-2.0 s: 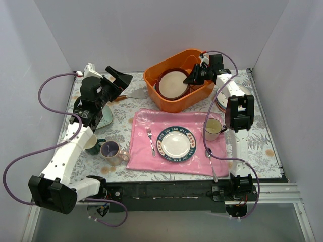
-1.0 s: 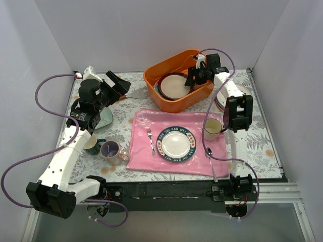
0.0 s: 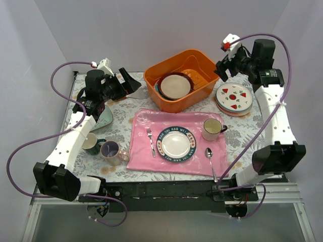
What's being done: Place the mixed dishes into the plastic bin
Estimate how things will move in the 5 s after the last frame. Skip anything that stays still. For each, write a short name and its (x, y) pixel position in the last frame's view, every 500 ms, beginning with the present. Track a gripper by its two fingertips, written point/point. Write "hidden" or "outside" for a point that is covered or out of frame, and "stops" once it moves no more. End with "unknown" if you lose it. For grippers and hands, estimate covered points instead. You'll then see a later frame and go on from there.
robot's left gripper: (126, 90)/(140, 84) (130, 95)/(142, 89) (129, 99)/(140, 93) (130, 99)/(141, 92) (131, 99)/(143, 91) stops
robot's right gripper: (214, 70)/(225, 57) (236, 88)/(251, 77) (238, 102)/(250, 93) (228, 113)/(233, 104) (224, 113)/(227, 108) (226, 107)/(227, 104) (225, 107)/(227, 104) (225, 108)/(227, 103) (225, 107)/(228, 104) (227, 106)/(229, 103) (227, 106)/(227, 106)

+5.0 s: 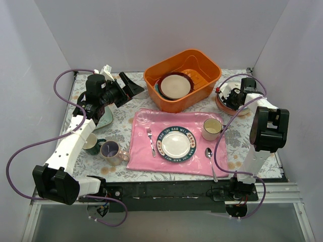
white watermelon-pattern plate: (236, 95) (235, 96) (234, 97) (233, 97) (232, 97) (232, 98) (232, 97) (234, 95) (237, 89) (227, 91) (212, 96)
robot's left gripper: (132, 97)/(143, 89) (132, 97)/(143, 89) (132, 97)/(143, 89) (132, 98)/(143, 89) (132, 99)/(143, 90) (132, 99)/(143, 90) (135, 98)/(144, 87) (144, 97)/(149, 84) (148, 99)/(152, 83) (158, 98)/(163, 82) (164, 98)/(170, 82)
robot's right gripper: (227, 106)/(227, 106) (228, 106)/(228, 106) (227, 111)/(227, 111) (227, 115)/(228, 112) (225, 116)/(228, 109) (228, 108)/(228, 107) (229, 107)/(229, 107) (234, 104)/(234, 104) (235, 102)/(235, 102) (227, 106)/(227, 106) (214, 112)/(214, 112)

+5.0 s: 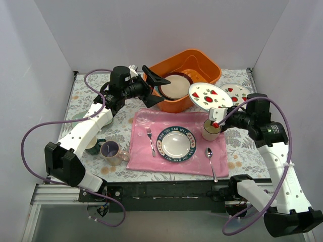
white watermelon-pattern plate: (210, 97) (201, 102) (196, 104) (192, 103) (190, 103) (187, 101) (178, 97) (174, 96) (171, 95) stops
robot's left gripper: (164, 99)/(170, 82) (164, 99)/(170, 83) (165, 99)/(172, 83) (172, 106)/(179, 92) (177, 106)/(178, 104) (175, 103)/(176, 102) (166, 100)/(167, 99) (160, 98)/(161, 97) stops
robot's right gripper: (213, 112)/(213, 112) (205, 117)/(205, 117) (202, 119)/(202, 119) (198, 118)/(198, 118) (196, 118)/(196, 118) (195, 122)/(196, 110) (192, 127)/(196, 107) (189, 121)/(198, 101) (190, 108)/(203, 96) (189, 99)/(199, 102) (187, 99)/(188, 99)

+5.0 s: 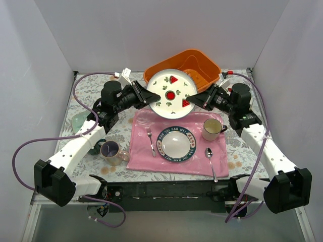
white watermelon-pattern plate: (172, 94) (175, 83) (179, 73) (179, 72) (178, 76) (176, 80) (176, 81) (178, 82) stops
robot's left gripper: (159, 97)/(160, 97) (153, 97)/(162, 90) (130, 92)/(142, 85) (127, 95)/(139, 87) (126, 96)/(138, 87) (125, 96)/(137, 87) (126, 98)/(138, 88) (126, 98)/(138, 88) (126, 99)/(138, 89) (125, 100)/(137, 90) (123, 101)/(135, 92)
robot's right gripper: (187, 99)/(188, 99) (190, 94)/(190, 94) (196, 73)/(196, 73) (193, 72)/(193, 72) (192, 76)/(192, 76) (189, 79)/(189, 79) (188, 79)/(190, 80) (190, 81)/(194, 81) (191, 81)/(196, 81) (191, 77)/(198, 75) (195, 60)/(207, 54)

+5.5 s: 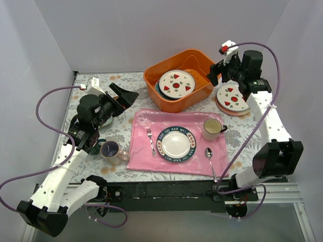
robot's left gripper: (125, 102)/(137, 93) (128, 104)/(139, 95) (128, 105)/(139, 97) stops
robot's right gripper: (207, 75)/(221, 65) (221, 91)/(237, 82) (227, 102)/(244, 94) (232, 112)/(247, 101) (232, 112)/(240, 101) (230, 110)/(234, 101) (229, 109)/(233, 101) (228, 109)/(232, 101) (226, 106)/(231, 98) stops

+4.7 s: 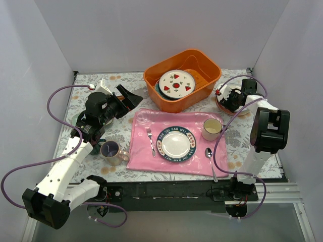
white watermelon-pattern plate: (235, 97) (236, 97) (236, 97) (236, 96) (236, 95) (236, 97) (236, 99) (236, 100) (234, 102) (226, 104) (215, 106)
robot's left gripper: (129, 106)/(142, 97) (129, 106)/(141, 97) (129, 106)/(141, 97) (129, 106)/(141, 97) (129, 105)/(141, 96) (129, 104)/(141, 96) (139, 99)/(148, 90) (155, 104)/(160, 91) (179, 104)/(186, 90) (198, 110)/(207, 97) (202, 112)/(211, 102)
robot's right gripper: (226, 108)/(229, 100) (224, 109)/(228, 101) (226, 109)/(230, 103) (229, 109)/(230, 106) (230, 106)/(230, 106) (232, 108)/(232, 108) (232, 110)/(232, 110) (232, 111)/(232, 111) (230, 112)/(230, 112) (222, 116)/(222, 116) (213, 118)/(213, 118)

